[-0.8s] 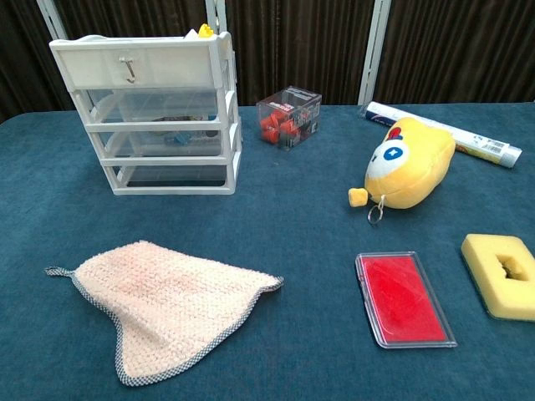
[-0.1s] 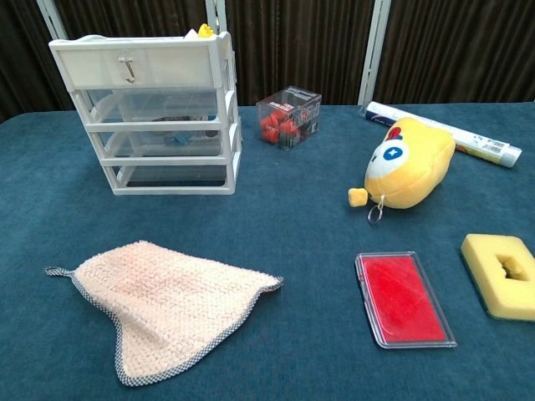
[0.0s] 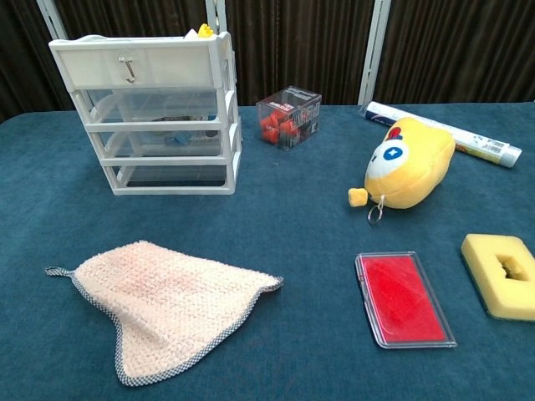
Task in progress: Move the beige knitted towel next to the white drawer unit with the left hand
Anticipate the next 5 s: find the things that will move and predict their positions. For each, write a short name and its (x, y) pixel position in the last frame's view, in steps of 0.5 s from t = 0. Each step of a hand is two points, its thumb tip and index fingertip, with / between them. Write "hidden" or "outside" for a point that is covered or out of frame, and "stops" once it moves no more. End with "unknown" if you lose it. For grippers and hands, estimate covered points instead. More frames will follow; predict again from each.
beige knitted towel: (170, 303) (170, 303) (170, 303) (170, 300) (181, 272) (187, 229) (174, 216) (185, 212) (195, 201) (204, 195) (213, 196)
left robot hand: outside (28, 273)/(87, 181) (77, 288)/(126, 216) (121, 289)/(152, 245) (140, 245)/(161, 222) (148, 184)/(175, 170) (146, 157)/(172, 155) (161, 156)/(187, 155) (174, 150)/(200, 147) (185, 146)/(209, 143) (195, 148)/(219, 144)

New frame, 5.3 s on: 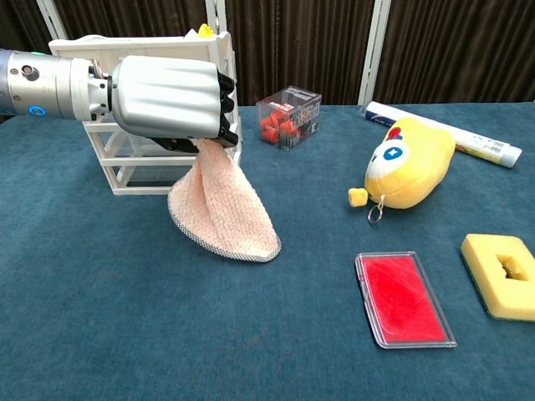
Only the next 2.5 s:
beige knitted towel: (219, 197) (220, 192) (216, 192) (208, 192) stops
left robot hand: (201, 150)/(225, 145) (204, 145)/(228, 141) (192, 153)/(246, 143) (161, 168)/(261, 140) (83, 189)/(171, 107) outside

